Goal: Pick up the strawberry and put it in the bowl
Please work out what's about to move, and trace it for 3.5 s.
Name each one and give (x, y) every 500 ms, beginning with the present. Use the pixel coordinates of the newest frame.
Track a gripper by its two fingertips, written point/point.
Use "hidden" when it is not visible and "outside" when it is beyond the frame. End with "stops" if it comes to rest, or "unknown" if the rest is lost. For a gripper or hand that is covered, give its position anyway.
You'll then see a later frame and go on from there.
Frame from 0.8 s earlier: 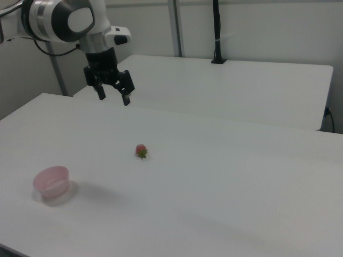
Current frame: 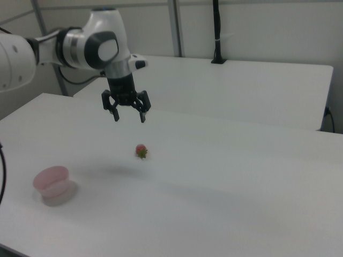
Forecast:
red strawberry: (141, 151) (143, 151) (144, 150) (134, 135) (123, 118) (103, 128) (78, 154) (53, 180)
gripper: (144, 122)/(120, 121) (157, 146)/(137, 148) (154, 153)/(139, 156) (152, 150)/(143, 152) (148, 115)/(138, 117) (99, 129)/(88, 130) (63, 157)/(52, 159) (69, 170)/(46, 173)

